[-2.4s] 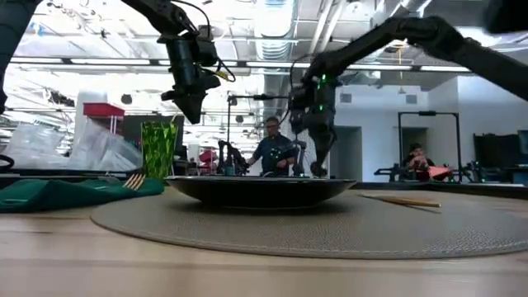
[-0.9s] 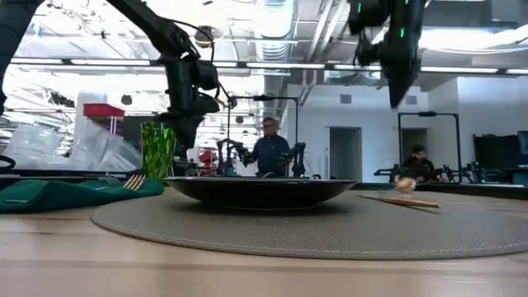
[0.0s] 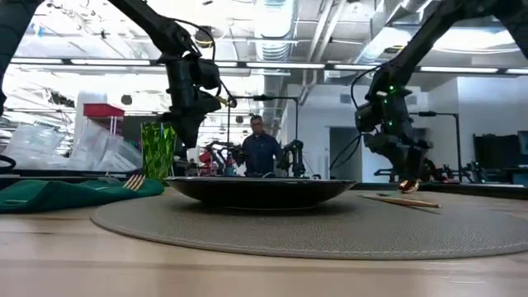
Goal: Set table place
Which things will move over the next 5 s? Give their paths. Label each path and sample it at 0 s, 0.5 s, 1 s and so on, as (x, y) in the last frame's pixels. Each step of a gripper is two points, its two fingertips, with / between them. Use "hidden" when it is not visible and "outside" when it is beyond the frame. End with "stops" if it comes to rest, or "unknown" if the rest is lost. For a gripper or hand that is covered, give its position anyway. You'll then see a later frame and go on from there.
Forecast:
gold spoon with green handle: (399, 191) (396, 191) (441, 181) (417, 134) (437, 179) (427, 181) (421, 185) (433, 196) (441, 203) stops
left gripper: (189, 148)/(194, 147) (194, 147)/(199, 145) (194, 147)/(199, 145) (196, 147)/(201, 145) (196, 147)/(201, 145) (196, 147)/(201, 145) (197, 147)/(202, 145) (200, 147)/(205, 145) (202, 147)/(207, 146) stops
right gripper: (403, 181)/(415, 181) (398, 192)/(403, 191) (403, 181)/(409, 179) (390, 141)/(396, 138) (389, 183)/(396, 180) (384, 190)/(390, 186) (381, 195)/(387, 191) (383, 192)/(392, 189) (385, 184)/(401, 182) (398, 179)/(411, 177) (411, 185)/(416, 182)

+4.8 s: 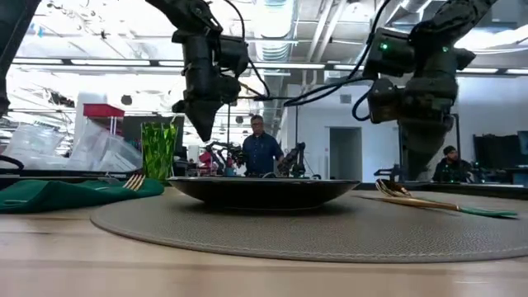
green patterned glass: (158, 153) (158, 153) (158, 153) (158, 153) (158, 153) (169, 151) (215, 145) (266, 141) (283, 144) (288, 148) (288, 148)
left gripper: (204, 142)/(209, 140) (207, 149)/(211, 147) (200, 111)/(205, 109) (166, 99)/(173, 98) (164, 128)/(174, 128) (173, 148)/(180, 145) (221, 140)/(226, 136) (270, 133)/(274, 129) (285, 136)/(289, 131) (291, 136)/(295, 131) (306, 132)/(293, 123)
right gripper: (410, 181)/(415, 177) (411, 192)/(416, 188) (381, 162)/(386, 160) (378, 148)/(383, 148) (386, 150)/(391, 150) (408, 141)/(413, 141) (429, 125)/(434, 125) (433, 124)/(438, 124) (431, 124)/(436, 124) (429, 123)/(434, 123) (423, 120)/(428, 120)

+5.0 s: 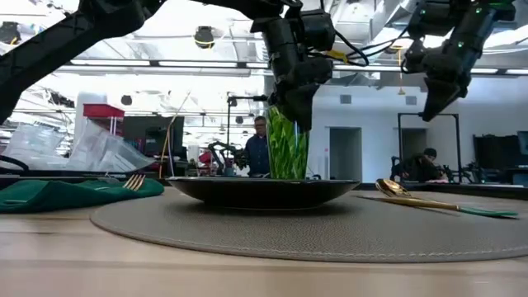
green patterned glass: (288, 148) (286, 149) (286, 149) (291, 150) (314, 151) (338, 152) (347, 153) stops
left gripper: (306, 132)/(293, 123) (300, 101)/(287, 98) (260, 63)/(253, 64) (235, 109)/(236, 107) (269, 115)/(246, 111) (303, 120)/(256, 116) (290, 95)/(238, 91) (239, 53)/(188, 82) (153, 36)/(106, 87) (140, 53)/(102, 100) (128, 70)/(98, 112)
right gripper: (423, 120)/(428, 120) (405, 114)/(410, 114) (350, 96)/(354, 98) (332, 91)/(336, 92) (345, 87)/(349, 89) (359, 83)/(363, 85) (388, 73)/(395, 81) (456, 54)/(474, 97) (433, 21)/(454, 87) (432, 38)/(458, 102) (431, 55)/(461, 118)

